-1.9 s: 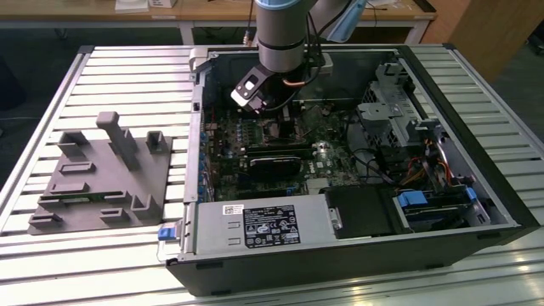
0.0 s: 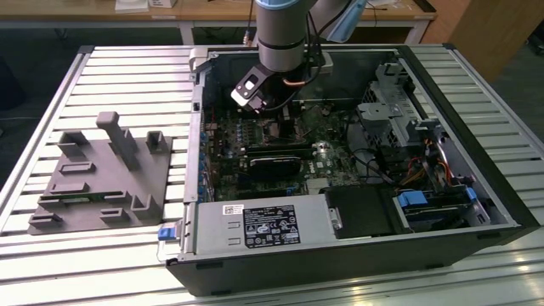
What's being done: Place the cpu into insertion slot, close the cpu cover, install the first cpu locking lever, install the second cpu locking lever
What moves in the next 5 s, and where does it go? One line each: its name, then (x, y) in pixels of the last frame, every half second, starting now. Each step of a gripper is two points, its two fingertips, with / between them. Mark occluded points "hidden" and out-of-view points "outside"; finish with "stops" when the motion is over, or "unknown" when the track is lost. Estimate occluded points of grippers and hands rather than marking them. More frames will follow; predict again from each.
gripper: (284, 143)/(280, 126) (284, 142)/(281, 125) (284, 142)/(281, 125) (283, 140)/(281, 128) (283, 137)/(282, 132) (282, 134)/(282, 134) (282, 135)/(282, 135) (282, 135)/(282, 135) (283, 131)/(283, 131) (283, 127)/(283, 127) (284, 122)/(284, 122)

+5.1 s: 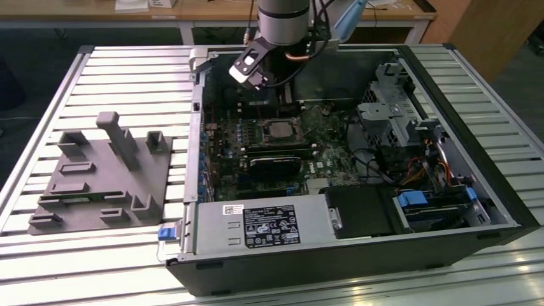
gripper: (284, 121)/(284, 121) (284, 120)/(284, 120) (284, 120)/(284, 120) (284, 120)/(284, 120) (284, 120)/(284, 120) (284, 118)/(284, 118) (285, 116)/(285, 116) (285, 116)/(285, 115) (287, 116)/(287, 115) (290, 115)/(290, 115) (293, 115)/(293, 115)

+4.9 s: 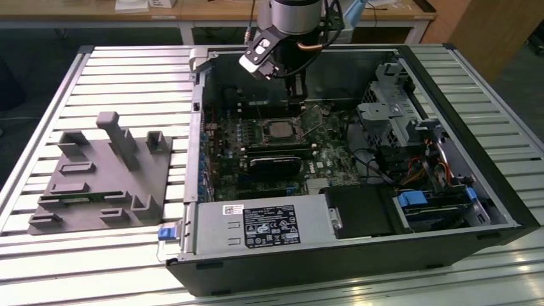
gripper: (293, 115)/(293, 115) (295, 115)/(295, 115) (298, 115)/(298, 115) (300, 115)/(300, 115) (302, 115)/(302, 115) (305, 115)/(305, 114) (307, 114)/(307, 114) (310, 114)/(310, 114) (314, 114)/(314, 114) (320, 114)/(320, 113) (325, 113)/(325, 113)

